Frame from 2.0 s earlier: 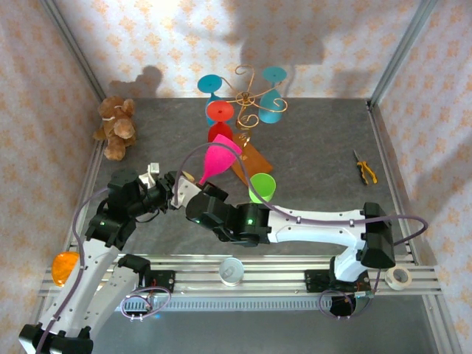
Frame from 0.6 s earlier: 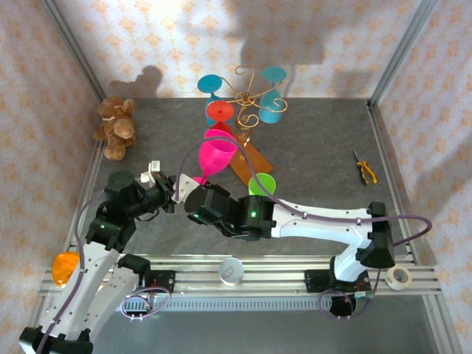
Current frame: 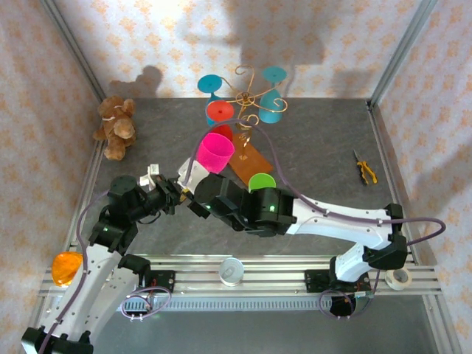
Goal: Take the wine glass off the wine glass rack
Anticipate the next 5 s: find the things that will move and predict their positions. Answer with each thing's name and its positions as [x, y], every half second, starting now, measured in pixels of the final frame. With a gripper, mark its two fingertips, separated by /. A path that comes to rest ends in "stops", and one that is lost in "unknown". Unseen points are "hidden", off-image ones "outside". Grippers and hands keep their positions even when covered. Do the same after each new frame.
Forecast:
pink wine glass: [211, 161] [210, 166] [208, 171] [209, 173] [210, 171] [212, 171] [218, 170] [243, 165] [301, 155] [307, 176] [297, 185]
robot's right gripper: [188, 185]/[194, 178] [190, 169]/[202, 160] [199, 172]/[216, 162] [198, 164]/[216, 155] [196, 169]/[204, 164] [202, 167]/[202, 166] [206, 169]/[207, 169] [237, 163]/[238, 163] [298, 153]/[298, 153] [300, 169]/[301, 169] [291, 176]/[291, 176]

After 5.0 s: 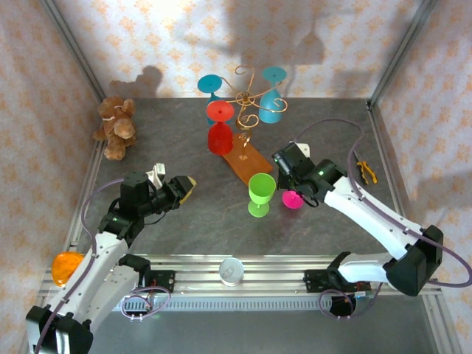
robot's left gripper: [191, 189]/[195, 183] [191, 190]/[195, 183] [191, 190]/[196, 183] [192, 188]/[196, 182] [191, 172]/[195, 165] [179, 135]/[182, 127] [179, 128]/[183, 119] [177, 127]/[181, 117] [176, 127]/[180, 118] stops
robot's right gripper: [291, 176]/[291, 176] [282, 179]/[283, 179] [278, 178]/[282, 179] [275, 172]/[282, 173] [285, 152]/[292, 153] [315, 103]/[325, 111] [289, 70]/[298, 79] [282, 66]/[288, 75] [281, 67]/[285, 74] [279, 70]/[283, 75] [279, 70]/[279, 70]

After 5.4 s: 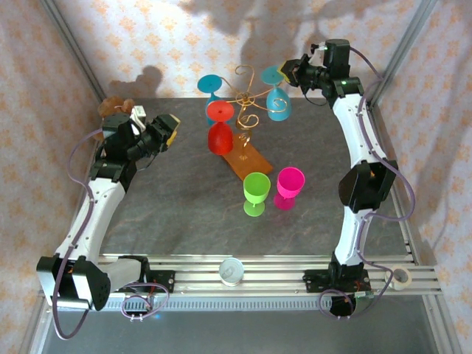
light blue wine glass: [277, 96] [277, 94] [272, 91] [266, 88] [267, 83] [292, 80] [319, 97] [316, 134] [283, 167] [237, 190] [208, 199]
robot's left gripper: [175, 130]/[178, 121] [174, 131]/[178, 122] [174, 132]/[177, 123] [174, 133]/[177, 124] [174, 132]/[176, 123] [172, 133]/[175, 124] [166, 144]/[171, 136] [162, 163]/[169, 155] [161, 174]/[168, 166] [158, 194]/[164, 185] [163, 212]/[168, 201]
robot's right gripper: [279, 70]/[279, 71] [281, 68]/[281, 68] [280, 71]/[280, 72] [266, 65]/[266, 65] [266, 59]/[266, 60] [295, 53]/[295, 53] [322, 67]/[322, 67] [309, 114]/[309, 114] [269, 156]/[270, 156] [205, 179]/[205, 179] [185, 214]/[185, 213]

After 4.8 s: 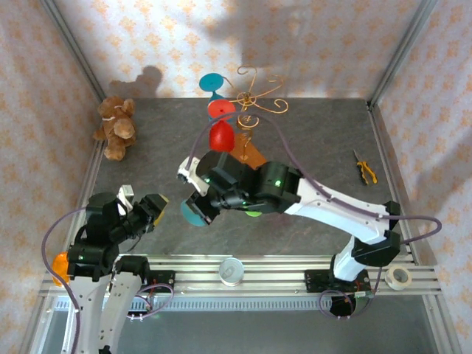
light blue wine glass: [209, 204] [208, 191] [206, 181] [205, 177] [204, 171] [203, 170] [202, 169] [199, 168] [198, 169] stops
robot's left gripper: [163, 210]/[167, 200] [166, 214]/[171, 202] [173, 213]/[176, 200] [178, 205]/[180, 191] [179, 199]/[179, 190] [179, 200]/[179, 189] [179, 195]/[178, 192] [179, 195]/[179, 194] [181, 196]/[181, 196] [180, 196]/[180, 196] [178, 191]/[178, 191]
robot's right gripper: [190, 202]/[190, 201] [181, 217]/[181, 217] [182, 204]/[182, 204] [179, 202]/[179, 202] [176, 199]/[177, 199] [175, 198]/[176, 197] [175, 200]/[176, 200] [176, 203]/[176, 202] [177, 205]/[178, 205] [176, 208]/[178, 205] [171, 209]/[174, 203]

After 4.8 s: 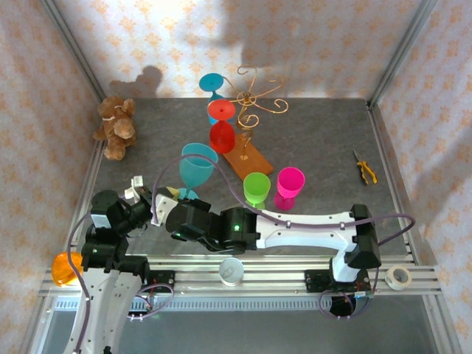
light blue wine glass: [195, 171] [195, 170] [196, 171] [195, 173] [196, 173] [196, 174] [196, 175] [207, 182] [226, 192] [244, 202] [262, 211]
robot's left gripper: [179, 192]/[179, 192] [178, 190]/[178, 190] [178, 189]/[178, 189] [178, 188]/[178, 188] [178, 188]/[178, 188] [178, 188]/[178, 188] [177, 188]/[177, 188] [176, 195]/[177, 189] [168, 199]/[172, 191] [165, 197]/[170, 189] [164, 195]/[169, 188]
robot's right gripper: [173, 210]/[176, 205] [169, 209]/[173, 202] [160, 196]/[166, 188] [174, 178]/[189, 165] [184, 162]/[200, 152] [176, 174]/[186, 166] [181, 179]/[182, 178] [188, 187]/[189, 186] [206, 197]/[207, 196] [228, 208]/[229, 207] [256, 218]/[257, 217]

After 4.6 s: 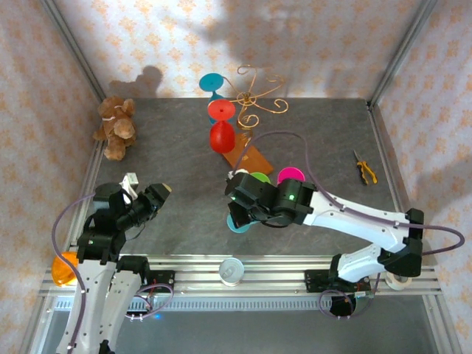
light blue wine glass: [248, 204] [265, 213] [279, 220] stops
robot's left gripper: [165, 197]/[170, 189] [164, 195]/[169, 188] [164, 195]/[169, 188] [164, 197]/[169, 190] [164, 197]/[169, 190] [164, 198]/[169, 191] [164, 199]/[169, 192] [163, 186]/[168, 178] [161, 146]/[166, 138] [178, 118]/[184, 109] [187, 119]/[195, 108]
robot's right gripper: [235, 209]/[236, 209] [259, 219]/[260, 219] [267, 218]/[268, 217] [267, 219]/[268, 218] [266, 219]/[270, 218] [259, 214]/[272, 212] [259, 202]/[273, 199] [253, 175]/[267, 172] [239, 123]/[254, 123] [228, 103]/[243, 105] [224, 102]/[238, 103]

